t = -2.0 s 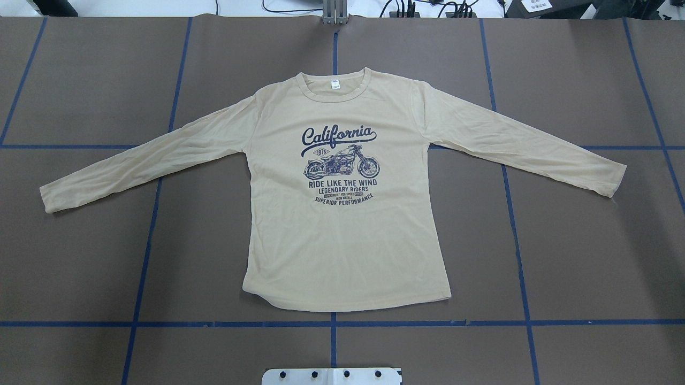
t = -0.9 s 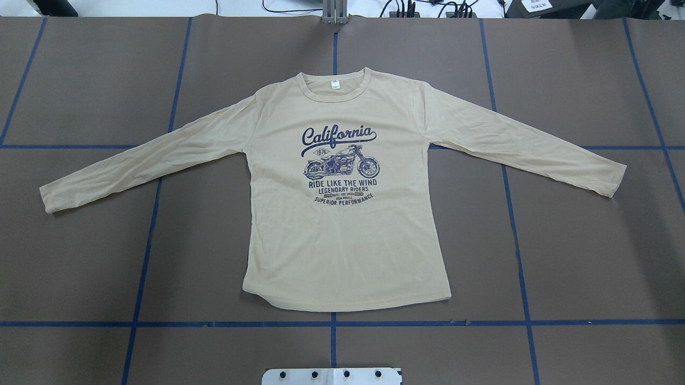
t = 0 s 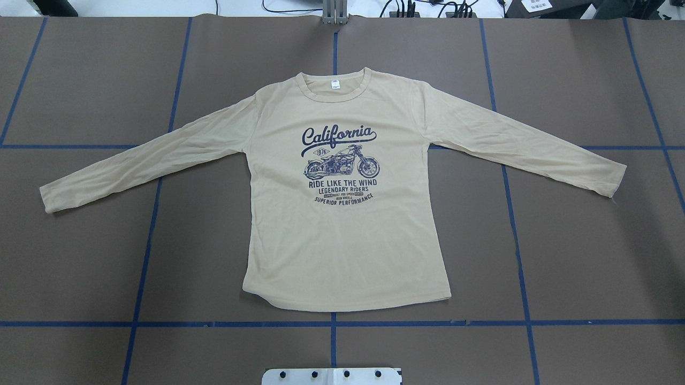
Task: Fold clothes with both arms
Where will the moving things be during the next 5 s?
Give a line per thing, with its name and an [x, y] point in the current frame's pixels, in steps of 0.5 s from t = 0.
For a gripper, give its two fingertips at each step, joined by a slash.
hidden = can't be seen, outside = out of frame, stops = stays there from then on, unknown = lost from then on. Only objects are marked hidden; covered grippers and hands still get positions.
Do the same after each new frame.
cream long-sleeve shirt: [339, 181] [339, 181] [339, 181] [339, 181] [339, 181] [339, 181] [339, 181] [339, 181] [339, 181] [336, 181] [325, 183]
robot's right gripper: outside outside outside [639, 158]/[668, 154] [617, 166]/[645, 161] [609, 172]/[634, 167] [607, 175]/[627, 170] [608, 175]/[623, 172] [608, 164]/[608, 164] [562, 122]/[562, 122] [440, 92]/[441, 92]

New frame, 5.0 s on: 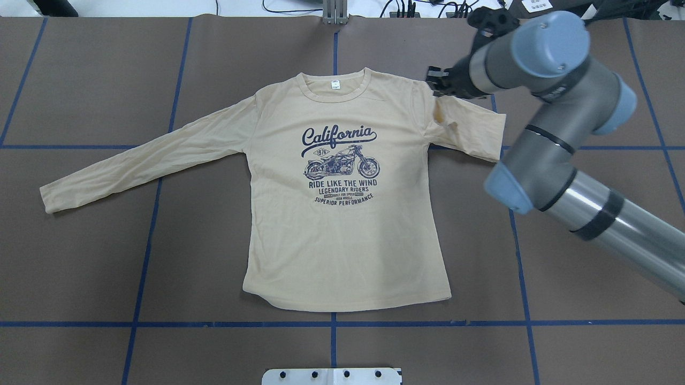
robot's left gripper: outside outside outside outside outside outside outside outside/[30, 188] [25, 189]/[51, 193] [39, 186]/[58, 189] [40, 186]/[59, 189]
robot's right gripper: [439, 92]/[440, 92] [334, 60]/[334, 60] [258, 56]/[259, 57] [211, 52]/[231, 60] [227, 34]/[272, 53] [339, 70]/[383, 81] [483, 91]/[529, 90] [580, 105]/[625, 98] [589, 107]/[633, 100] stops

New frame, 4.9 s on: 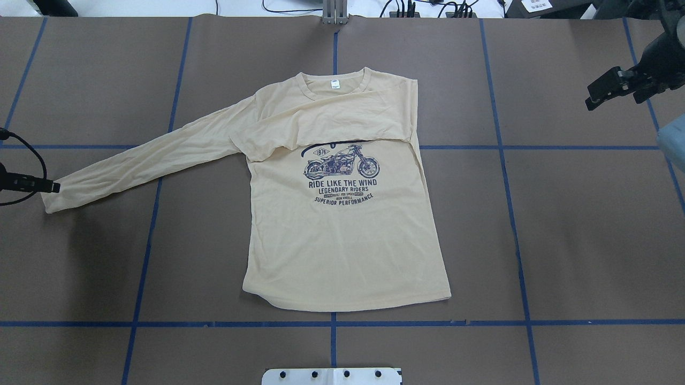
cream long-sleeve shirt: [315, 189] [315, 189] [315, 189] [315, 189] [318, 189] [325, 189] [331, 190] [336, 191] [338, 192] stops
robot's left gripper: [41, 186]/[59, 188] [42, 189]/[60, 192] [45, 193]/[61, 195] [55, 193]/[55, 193] [77, 174]/[78, 174] [146, 128]/[147, 129] [235, 117]/[236, 117] [313, 106]/[314, 106] [375, 133]/[377, 133] [415, 148]/[417, 147] [417, 161]/[448, 156]

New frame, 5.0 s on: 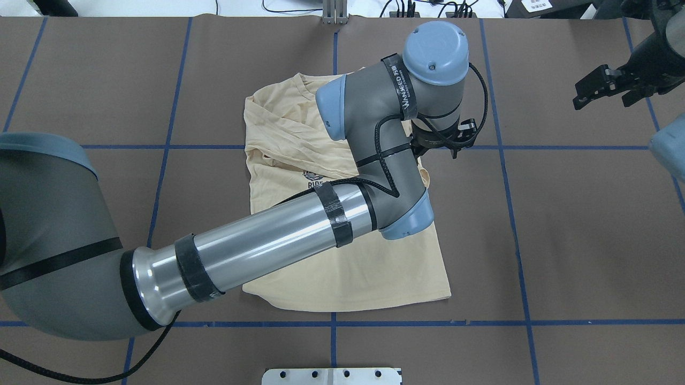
robot's left gripper: [417, 161]/[448, 156] [342, 184]/[385, 183] [254, 219]/[295, 225] [232, 254]/[270, 262] [240, 284]/[274, 287] [244, 288]/[272, 289] [245, 290]/[271, 291] [260, 292]/[263, 293] [266, 292]/[267, 292] stops
robot's right gripper: [575, 106]/[621, 103] [528, 125]/[573, 127] [464, 183]/[509, 188] [432, 241]/[476, 247] [426, 252]/[471, 257] [426, 253]/[470, 258] [425, 254]/[469, 258] [425, 259]/[469, 263] [427, 279]/[469, 283] [441, 290]/[467, 292] [440, 291]/[460, 293]

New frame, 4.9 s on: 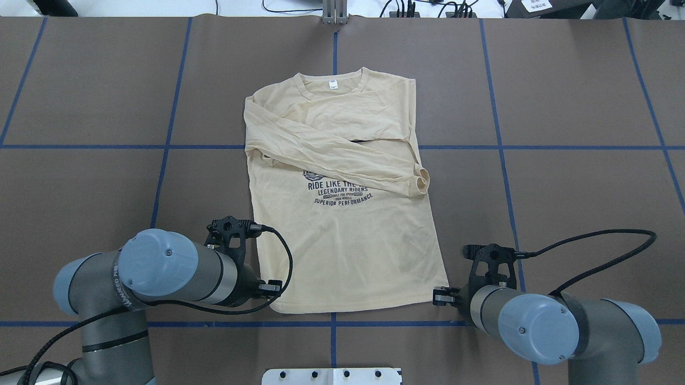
cream long-sleeve shirt: [340, 195] [340, 195] [340, 195] [340, 195] [337, 230] [334, 262] [332, 259] [331, 229] [330, 220] stops
robot's left gripper: [270, 292]/[271, 292] [270, 293]/[271, 293] [271, 294]/[272, 294] [271, 295]/[272, 295] [273, 304]/[274, 304] [240, 349]/[241, 349] [235, 310]/[236, 310] [230, 216]/[231, 216] [237, 177]/[238, 177] [242, 173]/[243, 173] [226, 172]/[248, 174]
robot's right gripper: [442, 291]/[462, 293] [437, 293]/[454, 294] [437, 292]/[451, 293] [444, 291]/[444, 291] [439, 293]/[439, 293] [444, 354]/[445, 354] [430, 300]/[431, 300] [426, 196]/[426, 196] [419, 159]/[419, 160] [417, 154]/[417, 154] [413, 144]/[433, 151]

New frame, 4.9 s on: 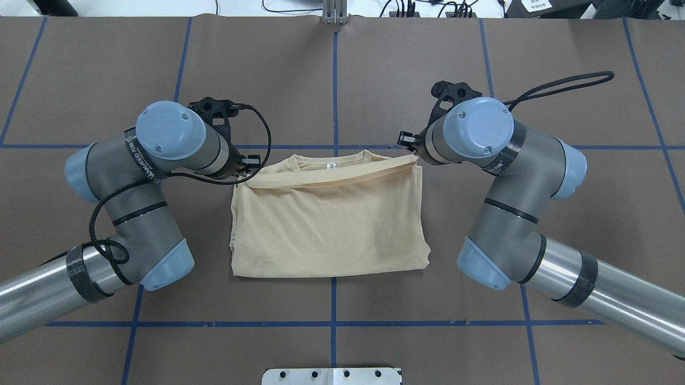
cream long-sleeve shirt: [329, 216] [329, 216] [329, 216] [329, 216] [329, 216] [327, 215] [308, 203] [286, 182] [275, 166] stops
robot's left gripper: [233, 170]/[248, 171] [213, 203]/[251, 208] [219, 249]/[255, 253] [239, 265]/[253, 267] [242, 270]/[251, 271] [235, 261]/[236, 261] [199, 201]/[199, 201] [211, 117]/[211, 117] [209, 94]/[224, 99] [194, 104]/[227, 116] [195, 105]/[227, 117]
robot's right gripper: [415, 147]/[428, 151] [406, 141]/[444, 153] [405, 142]/[443, 154] [404, 144]/[442, 156] [403, 145]/[441, 157] [402, 146]/[440, 158] [398, 149]/[437, 160] [396, 149]/[434, 161] [388, 148]/[427, 159] [340, 144]/[376, 159] [329, 166]/[352, 175]

